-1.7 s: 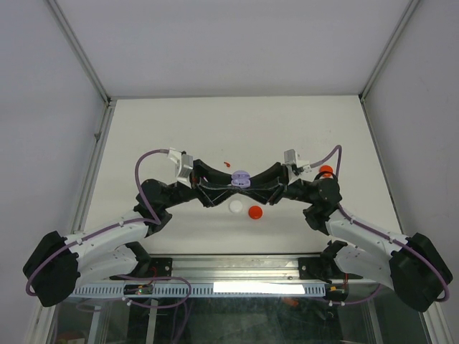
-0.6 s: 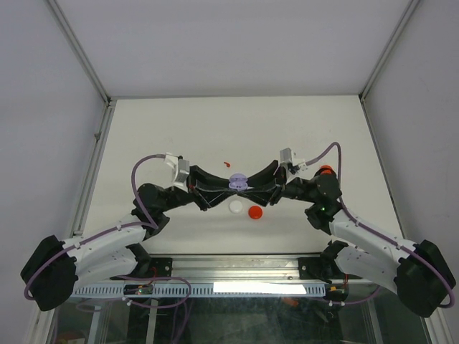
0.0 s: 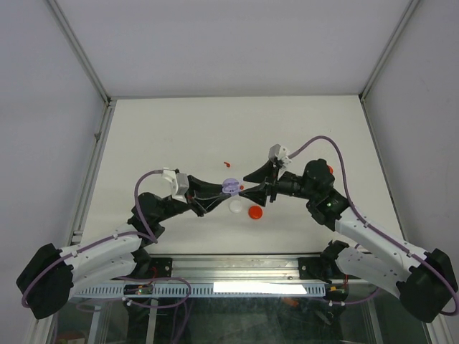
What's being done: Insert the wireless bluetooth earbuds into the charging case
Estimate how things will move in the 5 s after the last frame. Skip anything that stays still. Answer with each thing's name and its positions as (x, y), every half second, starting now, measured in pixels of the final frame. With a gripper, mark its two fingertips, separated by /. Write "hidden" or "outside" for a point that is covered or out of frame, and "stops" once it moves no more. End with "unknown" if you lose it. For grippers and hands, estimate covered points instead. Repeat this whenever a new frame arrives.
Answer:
purple earbud: hidden hidden hidden (303, 186) (302, 186) (302, 186) (302, 186) (302, 186) hidden (264, 168) (250, 175)
robot's right gripper: (239, 191)/(243, 178) (260, 179)/(273, 173) (287, 175)/(301, 175) (290, 178)/(303, 180) (285, 183)/(297, 185) (295, 178)/(307, 180) (299, 185)/(307, 186) (301, 184)/(305, 184) (291, 181)/(294, 181) (269, 163)/(272, 162) (247, 168)/(249, 166)

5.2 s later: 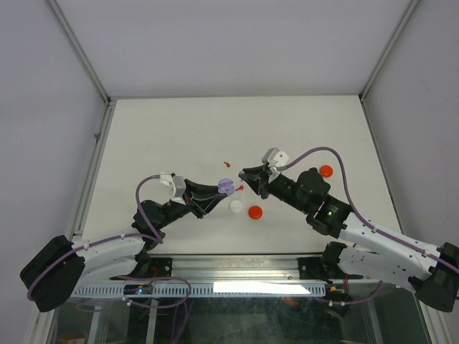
purple earbud: (242, 179) (236, 181) (230, 184) (228, 186) (228, 186) (228, 186) (228, 185) stops
robot's right gripper: (240, 173)/(242, 170) (233, 180)/(235, 177) (228, 182)/(230, 179) (226, 184)/(228, 181) (227, 187)/(228, 183) (225, 191)/(227, 185) (230, 194)/(233, 185) (225, 192)/(236, 174) (223, 189)/(235, 171) (226, 185)/(239, 168) (231, 182)/(245, 166)

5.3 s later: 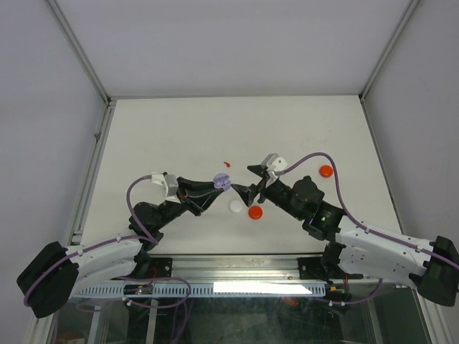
purple charging case: (222, 181) (225, 187) (227, 194) (229, 198) (228, 195) (223, 207) (221, 214) stops
robot's left gripper: (220, 183)/(222, 187) (223, 190)/(225, 195) (226, 196)/(227, 201) (227, 195)/(228, 200) (225, 193)/(227, 197) (220, 207)/(223, 207) (218, 216)/(221, 216) (212, 215)/(224, 212) (196, 203)/(217, 200) (176, 173)/(201, 173) (170, 178)/(195, 178)
robot's right gripper: (232, 184)/(247, 167) (234, 199)/(242, 179) (231, 204)/(233, 184) (231, 212)/(230, 194) (235, 194)/(241, 176) (249, 185)/(263, 174) (255, 196)/(269, 188) (256, 204)/(271, 197) (272, 190)/(290, 186) (306, 177)/(326, 181) (319, 168)/(337, 175)

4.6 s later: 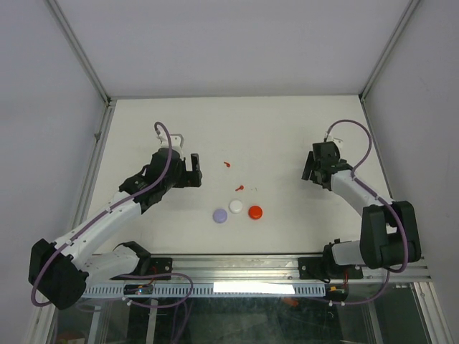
red charging case: hidden (325, 171) (323, 171) (312, 172) (295, 171) hidden (243, 181) (238, 182) (236, 183) (231, 183) (232, 184)
robot's left gripper: (175, 174)/(201, 175) (169, 178)/(194, 178) (167, 178)/(192, 178) (171, 175)/(195, 174) (186, 172)/(206, 171) (203, 172)/(218, 169) (221, 181)/(233, 179) (229, 182)/(237, 181) (235, 181)/(236, 181) (228, 180)/(230, 181) (231, 181)/(232, 184)
robot's right gripper: (310, 176)/(330, 181) (318, 168)/(336, 175) (318, 166)/(332, 171) (308, 171)/(319, 174) (273, 169)/(285, 168) (248, 180)/(258, 174) (234, 186)/(243, 176) (230, 188)/(238, 176) (229, 189)/(238, 176) (236, 192)/(247, 173) (235, 202)/(239, 184)

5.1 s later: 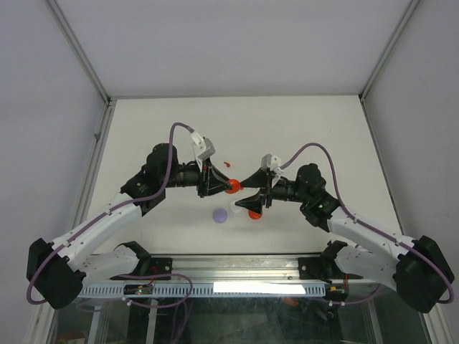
red charging case: (232, 186) (233, 190) (234, 190) (235, 191) (236, 189) (238, 189) (241, 189) (255, 182) (268, 179) (273, 177) (275, 176)
robot's left gripper: (231, 183)/(233, 186) (232, 186)/(233, 190) (233, 187)/(234, 191) (233, 185)/(234, 192) (232, 185)/(234, 194) (234, 180)/(236, 187) (233, 174)/(237, 182) (225, 170)/(234, 176) (235, 176)/(244, 181) (241, 182)/(247, 188) (242, 186)/(246, 191)
robot's right gripper: (235, 202)/(238, 185) (232, 200)/(233, 188) (231, 196)/(231, 191) (232, 196)/(232, 191) (233, 194)/(233, 189) (234, 195)/(234, 190) (238, 196)/(238, 191) (251, 187)/(254, 182) (263, 185)/(267, 180) (268, 183)/(272, 179) (269, 182)/(273, 179)

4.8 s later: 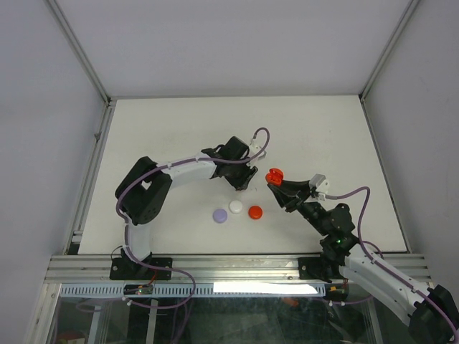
red charging case: (275, 176) (275, 176) (275, 177) (275, 177) (271, 179) (267, 178) (262, 174) (258, 171) stops
robot's left gripper: (241, 182)/(246, 188) (242, 186)/(246, 190) (242, 186)/(245, 190) (241, 187)/(243, 190) (236, 186)/(238, 188) (227, 172)/(230, 173) (228, 154)/(232, 154) (240, 156)/(243, 156) (248, 159)/(251, 159) (252, 162)/(255, 162) (252, 164)/(256, 165)
robot's right gripper: (269, 183)/(273, 179) (269, 182)/(273, 179) (269, 183)/(273, 179) (269, 183)/(273, 179) (266, 185)/(270, 181) (263, 185)/(267, 181) (257, 180)/(260, 176) (253, 176)/(257, 172) stops

